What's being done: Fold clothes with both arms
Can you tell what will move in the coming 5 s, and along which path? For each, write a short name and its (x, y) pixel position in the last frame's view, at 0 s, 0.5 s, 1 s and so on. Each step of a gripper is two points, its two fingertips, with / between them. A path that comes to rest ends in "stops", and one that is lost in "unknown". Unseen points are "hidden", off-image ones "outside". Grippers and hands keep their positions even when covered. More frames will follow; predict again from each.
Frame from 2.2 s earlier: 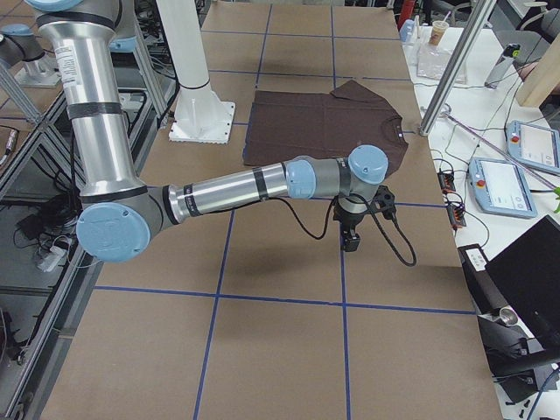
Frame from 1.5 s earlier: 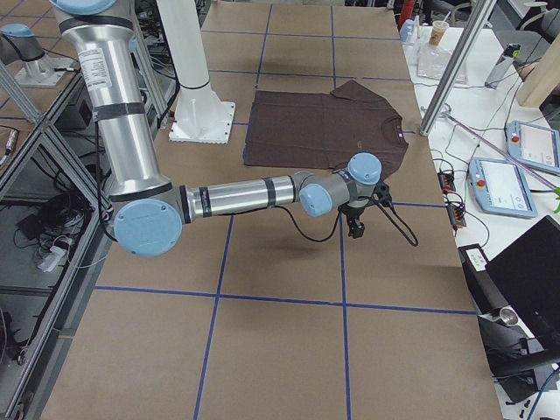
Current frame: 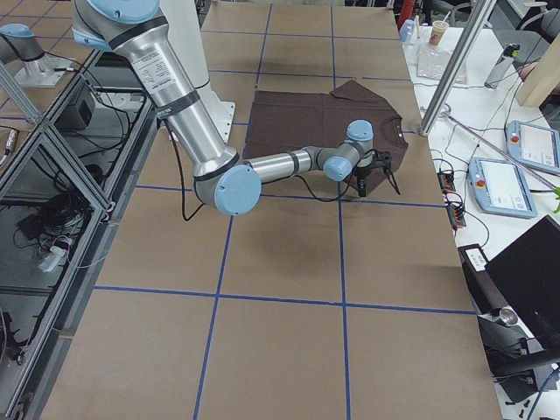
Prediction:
robot's left gripper: outside outside outside outside outside outside outside outside/(322, 0) (329, 14)/(328, 17) (341, 49)/(342, 54) (348, 66)/(351, 73)
robot's right gripper: (362, 183)/(362, 196) (365, 185)/(365, 197) (367, 187)/(367, 198) (367, 191)/(367, 196) (369, 186)/(369, 186) (371, 149)/(371, 149) (370, 137)/(369, 138) (365, 126)/(363, 138) (357, 114)/(354, 133) (353, 121)/(349, 141) (348, 126)/(344, 147)

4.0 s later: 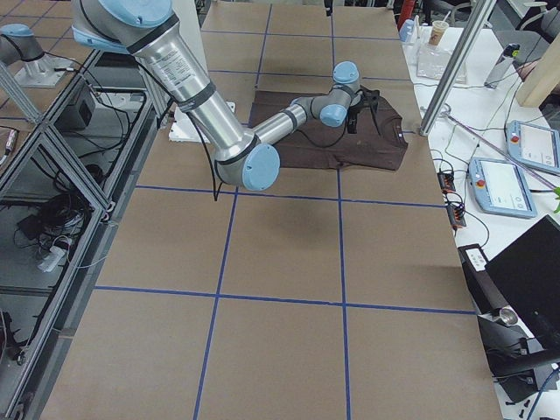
robot's left gripper: (329, 14)/(327, 17) (341, 48)/(342, 53) (348, 66)/(351, 73) (350, 75)/(353, 82) (349, 76)/(351, 83) (347, 78)/(349, 84) (348, 81)/(349, 84) (351, 83)/(351, 83) (353, 86)/(353, 86) (354, 98)/(354, 98) (348, 102)/(349, 104)
robot's right gripper: (357, 115)/(354, 133) (353, 120)/(350, 141) (348, 126)/(344, 147) (347, 126)/(343, 147) (346, 127)/(342, 148) (346, 127)/(342, 148) (346, 127)/(342, 148) (346, 128)/(342, 149) (346, 129)/(342, 150) (345, 130)/(341, 151) (345, 126)/(340, 147)

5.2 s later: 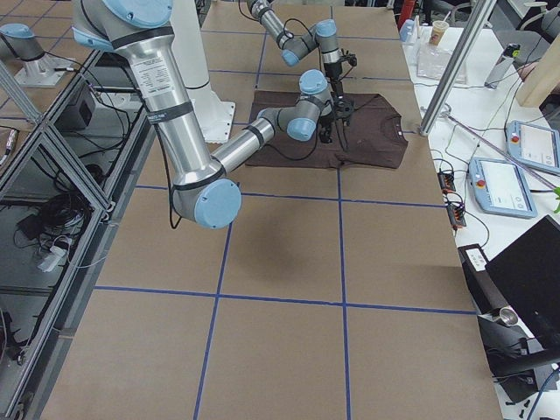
robot's left gripper: (338, 100)/(340, 104) (306, 88)/(308, 91) (299, 83)/(301, 85) (299, 83)/(301, 85) (300, 83)/(302, 85) (301, 83)/(303, 85) (301, 84)/(304, 86) (301, 83)/(303, 85) (285, 87)/(289, 90) (266, 82)/(270, 88) (253, 87)/(257, 94)
robot's right gripper: (336, 121)/(330, 141) (293, 109)/(282, 127) (262, 131)/(252, 145) (253, 143)/(241, 155) (252, 151)/(241, 162) (251, 156)/(241, 165) (251, 159)/(242, 167) (247, 161)/(247, 161) (247, 155)/(247, 156) stops

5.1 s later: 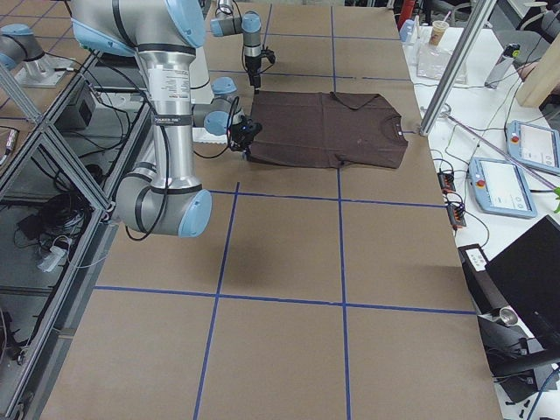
dark brown T-shirt: (325, 130) (325, 130) (325, 130) (325, 130) (325, 130) (322, 131) (320, 131) (319, 131) (330, 133) (341, 133) (348, 133)
robot's left gripper: (252, 87)/(256, 95) (253, 89)/(256, 96) (255, 88)/(258, 96) (255, 90)/(258, 96) (256, 93)/(257, 95) (256, 92)/(256, 92) (252, 86)/(252, 86) (253, 84)/(253, 84) (286, 86)/(287, 86) (327, 84)/(327, 84) (349, 77)/(349, 77)
robot's right gripper: (248, 154)/(248, 155) (248, 154)/(248, 155) (248, 154)/(248, 155) (248, 154)/(248, 154) (248, 154)/(248, 154) (248, 153)/(248, 153) (238, 151)/(237, 151) (243, 145)/(243, 145) (282, 143)/(281, 143) (329, 149)/(328, 149) (353, 152)/(352, 152)

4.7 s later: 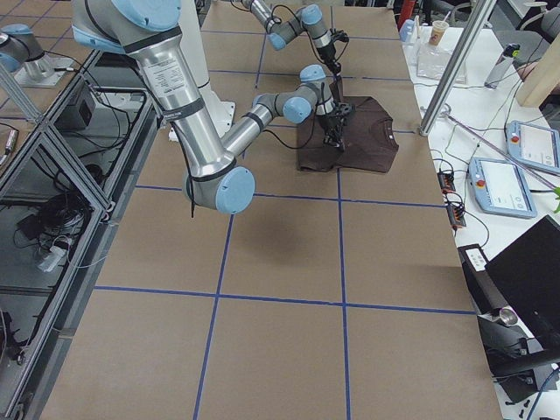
robot's left gripper: (337, 81)/(337, 81) (354, 79)/(354, 79) (365, 80)/(365, 80) (369, 84)/(369, 84) (369, 86)/(369, 86) (368, 87)/(369, 87) (363, 86)/(367, 88) (359, 86)/(362, 88) stops
robot's right gripper: (339, 150)/(339, 150) (359, 153)/(359, 153) (373, 156)/(373, 157) (379, 161)/(379, 162) (378, 164)/(378, 165) (379, 159)/(378, 162) (363, 153)/(360, 160) (326, 158)/(320, 167) (322, 158)/(314, 168) (324, 160)/(317, 170) (323, 164)/(316, 173)

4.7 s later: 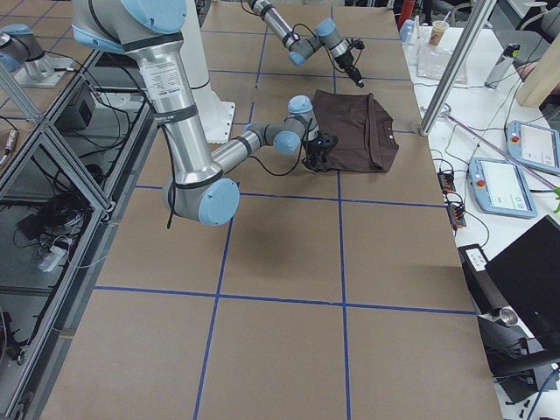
dark brown T-shirt: (353, 132) (346, 135) (338, 138) (326, 141) (302, 146) (277, 150) (271, 151) stops
robot's left gripper: (358, 86)/(362, 88) (359, 85)/(362, 87) (359, 85)/(362, 86) (356, 84)/(359, 85) (343, 87)/(347, 86) (319, 86)/(324, 85) (290, 97)/(294, 99) (286, 101)/(290, 104) (287, 104)/(290, 107) stops
robot's right gripper: (324, 162)/(316, 172) (323, 165)/(316, 173) (315, 165)/(315, 166) (268, 153)/(268, 154) (218, 142)/(217, 142) (232, 133)/(224, 144) (272, 125)/(259, 141) (287, 128)/(273, 145) (289, 131)/(275, 147) stops

